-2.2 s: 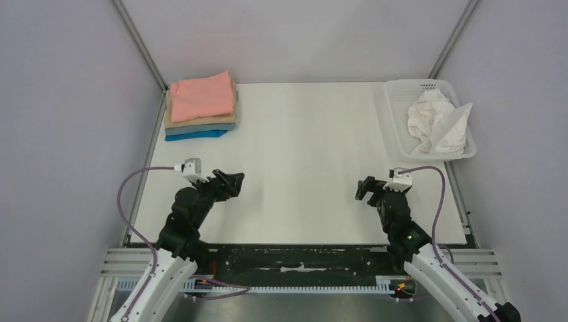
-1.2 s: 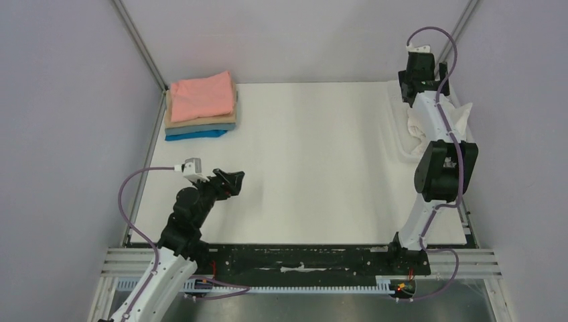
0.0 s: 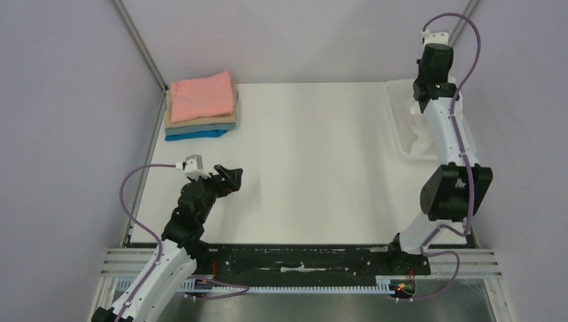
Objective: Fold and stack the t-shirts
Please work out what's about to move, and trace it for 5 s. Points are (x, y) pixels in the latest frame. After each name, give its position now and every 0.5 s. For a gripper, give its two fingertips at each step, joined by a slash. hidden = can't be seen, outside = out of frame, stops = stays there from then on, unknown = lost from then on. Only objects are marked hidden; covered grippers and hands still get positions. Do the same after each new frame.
white t-shirt: (434, 120) (338, 89) (306, 175) (314, 179) (316, 177) (316, 177) (320, 174) (310, 182) (309, 161) (307, 147) (297, 165)
robot's left gripper: (223, 174)/(240, 169) (223, 172)/(241, 168) (226, 177)/(241, 172) (246, 196)/(261, 191) (273, 211)/(288, 211) (285, 211)/(285, 211) (273, 196)/(273, 196) (256, 178)/(256, 178) (195, 140)/(195, 140) (163, 141)/(163, 141) (203, 110)/(203, 110)
robot's right gripper: (439, 79)/(440, 79) (333, 54)/(334, 54) (337, 154)/(345, 152) (349, 161)/(376, 161) (364, 186)/(389, 193) (363, 189)/(387, 197) (361, 194)/(380, 199) (371, 172)/(371, 173) (410, 120)/(411, 120) (427, 112)/(428, 112) (371, 138)/(371, 138)

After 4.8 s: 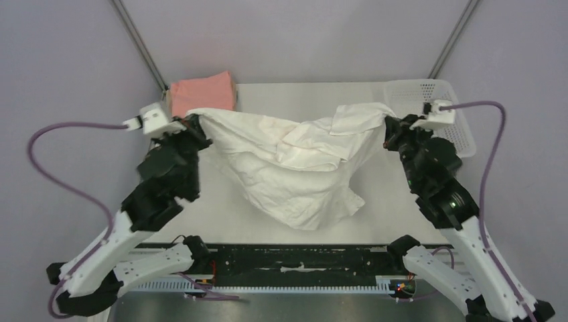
white t-shirt: (297, 161) (296, 173) (296, 173) (296, 173) (296, 173) (295, 171) (290, 169) (288, 173) stops
robot's left gripper: (195, 112)/(195, 112) (224, 131)/(238, 126) (258, 145)/(277, 142) (307, 227)/(321, 240) (306, 223)/(316, 229) (311, 226)/(311, 226) (273, 188)/(273, 188) (246, 201)/(246, 201) stops
robot's right gripper: (388, 116)/(389, 116) (366, 169)/(378, 172) (363, 140)/(389, 141) (364, 157)/(390, 159) (367, 160)/(393, 163) (363, 163)/(388, 167) (348, 166)/(372, 159) (321, 166)/(344, 153) (319, 179)/(339, 168) (326, 174)/(337, 169) (326, 173)/(329, 172)

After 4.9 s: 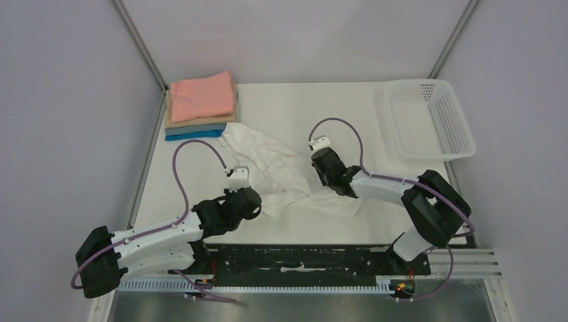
white t-shirt: (288, 173) (288, 174) (290, 160) (289, 137) (305, 161) (312, 183) (302, 184) (304, 178) (304, 175) (305, 177) (307, 183)
robot's left gripper: (248, 201)/(248, 201) (240, 198)/(240, 198) (227, 153)/(227, 153) (183, 90)/(183, 90) (145, 71)/(145, 71) (247, 65)/(247, 65) (251, 100)/(251, 100) (251, 92)/(251, 92) (258, 97)/(258, 97) (253, 112)/(253, 112) (247, 133)/(247, 133)
robot's right gripper: (325, 173)/(330, 171) (342, 162)/(343, 162) (376, 127)/(377, 127) (439, 72)/(440, 72) (508, 73)/(509, 73) (399, 95)/(400, 95) (373, 127)/(373, 127) (377, 104)/(378, 104) (376, 103)/(376, 103) (378, 115)/(379, 115) (382, 123)/(382, 123)

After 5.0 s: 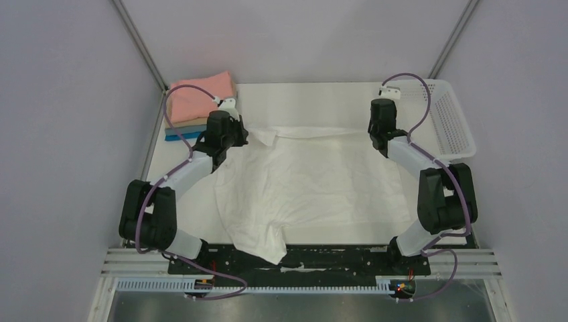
robot's left gripper: (247, 132)/(247, 132) (245, 122)/(245, 122) (243, 152)/(243, 152) (241, 178)/(241, 178) (237, 186)/(255, 188) (249, 166)/(268, 165) (254, 156)/(271, 152) (255, 146)/(273, 142) (257, 159)/(277, 157) (255, 229)/(275, 237) (251, 235)/(267, 241)
robot's right gripper: (382, 123)/(382, 123) (387, 126)/(388, 126) (386, 127)/(387, 127) (387, 131)/(388, 131) (386, 140)/(394, 139) (361, 143)/(387, 140) (351, 151)/(374, 151) (355, 137)/(378, 139) (342, 141)/(367, 138) (349, 162)/(375, 159) (352, 165)/(378, 163)

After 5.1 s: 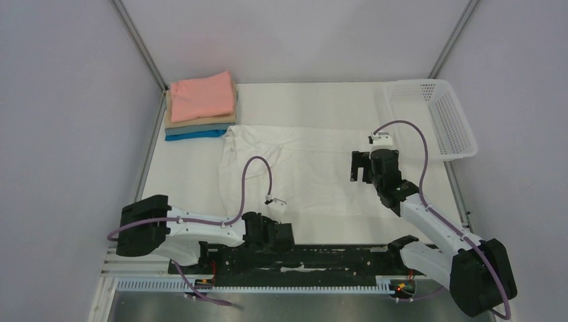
white t-shirt: (306, 176) (306, 175) (307, 173) (307, 172) (307, 171) (307, 167) (307, 159) (307, 156) (306, 156) (306, 156) (311, 158)
robot's left gripper: (259, 238)/(265, 241) (263, 233)/(263, 233) (261, 225)/(261, 225) (260, 221)/(260, 221) (257, 215)/(257, 215) (260, 182)/(260, 182) (261, 156)/(261, 156) (261, 139)/(261, 139) (248, 124)/(266, 129) (259, 144)/(278, 144) (277, 146)/(294, 142)
robot's right gripper: (354, 167)/(380, 167) (372, 189)/(398, 197) (377, 196)/(397, 210) (383, 200)/(393, 206) (387, 201)/(388, 202) (388, 193)/(389, 193) (389, 174)/(390, 174) (387, 159)/(388, 159) (377, 138)/(397, 145) (350, 159)/(374, 160) (343, 170)/(367, 169)

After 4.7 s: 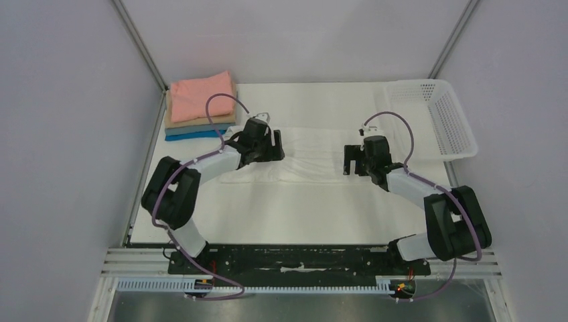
white t-shirt: (306, 156) (316, 161) (320, 169) (316, 160) (315, 150) (315, 149) (315, 149) (315, 149) (315, 149) (314, 152) (313, 157)
robot's left gripper: (266, 156)/(284, 155) (288, 135)/(304, 129) (310, 126)/(325, 119) (306, 122)/(320, 113) (314, 107)/(325, 98) (313, 104)/(324, 96) (311, 100)/(326, 95) (283, 176)/(303, 178) (279, 209)/(292, 210) (285, 217)/(287, 217) (285, 235)/(285, 235)
robot's right gripper: (345, 166)/(369, 165) (335, 183)/(358, 180) (300, 226)/(314, 211) (276, 247)/(283, 226) (280, 200)/(295, 183) (295, 219)/(310, 204) (316, 212)/(336, 200) (333, 209)/(355, 204) (333, 212)/(349, 209) (340, 215)/(343, 215) (332, 223)/(333, 223)

